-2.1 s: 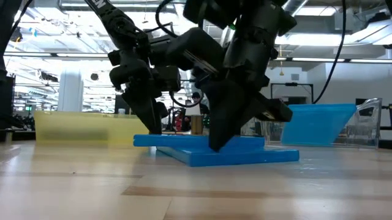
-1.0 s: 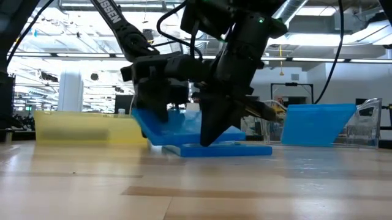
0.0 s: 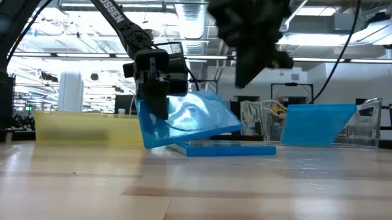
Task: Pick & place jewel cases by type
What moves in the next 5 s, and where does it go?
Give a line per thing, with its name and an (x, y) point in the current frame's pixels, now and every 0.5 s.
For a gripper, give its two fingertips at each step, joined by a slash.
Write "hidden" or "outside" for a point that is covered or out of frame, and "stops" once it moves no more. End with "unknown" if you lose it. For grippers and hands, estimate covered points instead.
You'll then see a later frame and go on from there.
blue plastic disc case: (187, 119) (190, 100) (191, 68) (192, 35) (193, 2) hidden hidden hidden (226, 13) (262, 34) (281, 49)
robot's left gripper: (163, 120)/(163, 119) (169, 106)/(169, 105) (207, 38)/(207, 37) (200, 8)/(199, 8) (199, 6)/(199, 6) (199, 5)/(200, 4) outside outside (236, 8)/(237, 7) (265, 35)/(265, 34) (290, 43)/(290, 41)
robot's right gripper: (239, 89)/(239, 89) (296, 73)/(296, 73) (320, 84)/(320, 84) (324, 97)/(324, 97) (320, 98)/(320, 98) (320, 98)/(320, 98) (324, 96)/(324, 96) (323, 90)/(323, 90) (322, 66)/(322, 66) (321, 38)/(321, 38) (315, 33)/(315, 33)

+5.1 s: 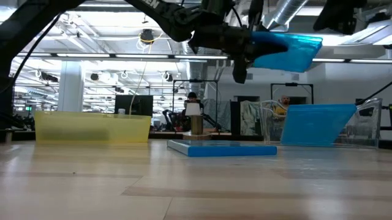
blue plastic disc case: (284, 52) (284, 53) (311, 57) (323, 64) (326, 70) (326, 79) (315, 103) (310, 120) stops
robot's left gripper: (288, 47)/(288, 46) (289, 47)/(289, 45) (317, 44)/(317, 43) (321, 55)/(321, 54) (333, 64)/(332, 63) (332, 67)/(332, 62) (334, 67)/(333, 58) (333, 52)/(332, 42) (338, 40)/(339, 27) (261, 63)/(269, 54) (201, 66)/(211, 61)
robot's right gripper: (315, 31)/(315, 31) (326, 18)/(326, 18) (347, 27)/(347, 27) (362, 42)/(362, 42) (364, 44)/(364, 44) (364, 48)/(364, 48) (341, 61)/(341, 61) (343, 46)/(343, 46) (360, 37)/(360, 37) (361, 42)/(361, 42) (338, 60)/(338, 60)

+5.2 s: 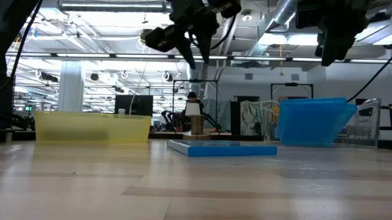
blue plastic disc case: (221, 148) (221, 148) (221, 148) (221, 148) (217, 148) (214, 148) (218, 148) (221, 148) (207, 148) (178, 139) (170, 131)
robot's left gripper: (193, 68)/(204, 63) (162, 82)/(174, 77) (141, 118)/(155, 110) (119, 147)/(133, 141) (115, 156)/(140, 144) (113, 159)/(140, 147) (119, 159)/(146, 144) (133, 153)/(158, 137) (133, 161)/(159, 145) (133, 161)/(158, 146) (146, 155)/(163, 143)
robot's right gripper: (325, 64)/(325, 64) (310, 88)/(310, 88) (279, 127)/(279, 127) (271, 151)/(271, 151) (255, 147)/(255, 147) (236, 138)/(236, 138) (248, 135)/(248, 135) (256, 152)/(256, 152) (247, 151)/(247, 151) (211, 136)/(211, 136) (208, 135)/(208, 135)

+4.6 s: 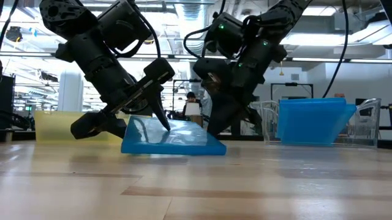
blue plastic disc case: (171, 136) (170, 130) (162, 126) (156, 118) (152, 66) (157, 33) (157, 34) (157, 26) (158, 18) hidden hidden
robot's left gripper: (136, 160)/(160, 144) (154, 150)/(166, 141) (163, 132)/(164, 131) (162, 110)/(162, 110) (156, 59)/(156, 59) (152, 26)/(152, 26) (149, 30)/(149, 30) (157, 12)/(157, 12) (169, 8)/(169, 8) outside outside
robot's right gripper: (208, 135)/(208, 135) (207, 131)/(207, 131) (225, 125)/(225, 125) (239, 62)/(239, 62) (304, 46)/(304, 46) (353, 69)/(353, 69) (367, 71)/(367, 71) (337, 62)/(337, 62) (332, 52)/(332, 52) stops

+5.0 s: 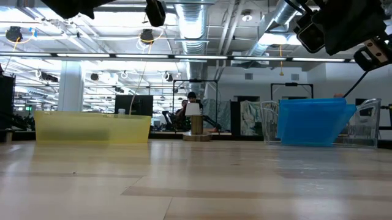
blue plastic disc case: hidden hidden (181, 3) (180, 7) (190, 8) (234, 18) (277, 29) (305, 42) (309, 59) (313, 76) (315, 84)
robot's left gripper: outside outside outside outside outside (229, 4)/(229, 4) (275, 24)/(275, 24) (305, 44)/(305, 44) (299, 79)/(299, 78) (310, 85)/(311, 85) (309, 84)/(309, 83)
robot's right gripper: (334, 51)/(334, 51) (334, 52)/(334, 52) (333, 52)/(333, 52) (327, 55)/(327, 55) (294, 74)/(294, 74) (316, 49)/(316, 49) (339, 32)/(339, 32) (353, 30)/(353, 30) (368, 24)/(368, 24) (372, 17)/(372, 17) (359, 59)/(359, 59)

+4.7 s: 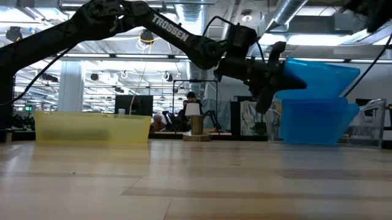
blue plastic disc case: (315, 83) (315, 84) (314, 85) (313, 92) (314, 96) (313, 102) (311, 110) (309, 117) stops
blue plastic disc case: (319, 124) (319, 124) (320, 124) (321, 124) (325, 121) (324, 121) (323, 123) (322, 125) (318, 124) (315, 124) (311, 124)
robot's left gripper: (308, 84)/(308, 84) (310, 84)/(310, 83) (311, 84)/(311, 81) (311, 87)/(314, 75) (316, 77)/(318, 60) (321, 56)/(320, 38) (320, 25)/(315, 7) outside outside outside outside
robot's right gripper: (373, 29)/(373, 29) (342, 63)/(342, 63) (318, 65)/(318, 65) (315, 67)/(315, 67) (324, 73)/(324, 73) (328, 74)/(328, 74) (340, 73)/(340, 73) (367, 80)/(367, 80) (360, 89)/(360, 89) (357, 112)/(357, 112) (345, 119)/(345, 119)

